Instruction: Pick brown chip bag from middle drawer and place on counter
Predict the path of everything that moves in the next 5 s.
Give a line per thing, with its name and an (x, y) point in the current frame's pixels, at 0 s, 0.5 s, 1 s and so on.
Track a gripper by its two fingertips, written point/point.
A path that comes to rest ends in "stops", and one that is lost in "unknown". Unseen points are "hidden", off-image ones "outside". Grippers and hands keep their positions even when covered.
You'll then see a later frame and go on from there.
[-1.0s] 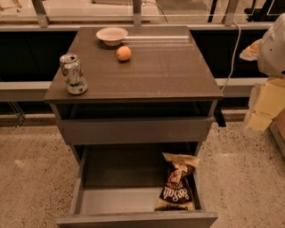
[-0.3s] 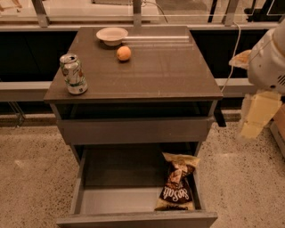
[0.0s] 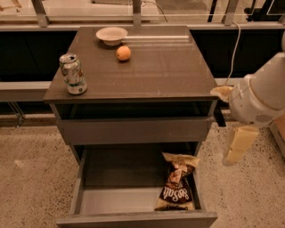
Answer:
brown sea salt chip bag: (177, 183) (177, 183) (177, 183) (177, 183) (177, 183) (177, 183) (177, 183) (177, 183) (177, 183) (172, 181) (168, 180)
robot gripper with yellow fingers: (211, 92)/(227, 163) (206, 93)/(223, 162) (198, 106)/(223, 169) (188, 126)/(226, 181) (181, 135)/(225, 184) (177, 139)/(220, 182) (171, 146)/(208, 181) (166, 154)/(196, 183) (160, 163)/(186, 185) (162, 168)/(179, 183) (164, 174)/(171, 181)

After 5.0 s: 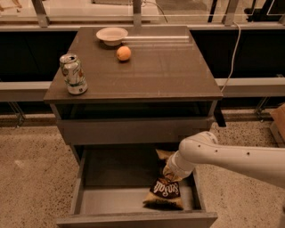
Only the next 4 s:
brown sea salt chip bag: (168, 180) (169, 170) (174, 158) (180, 140) (188, 114) (189, 81) (182, 62) (173, 51) (163, 39)
robot gripper with yellow fingers: (164, 174)/(171, 181) (168, 166)/(173, 172) (175, 155)/(180, 161) (185, 138)/(189, 144) (195, 109)/(199, 117) (195, 73)/(199, 81) (188, 53)/(192, 60) (179, 41)/(182, 48) (169, 28)/(172, 36)

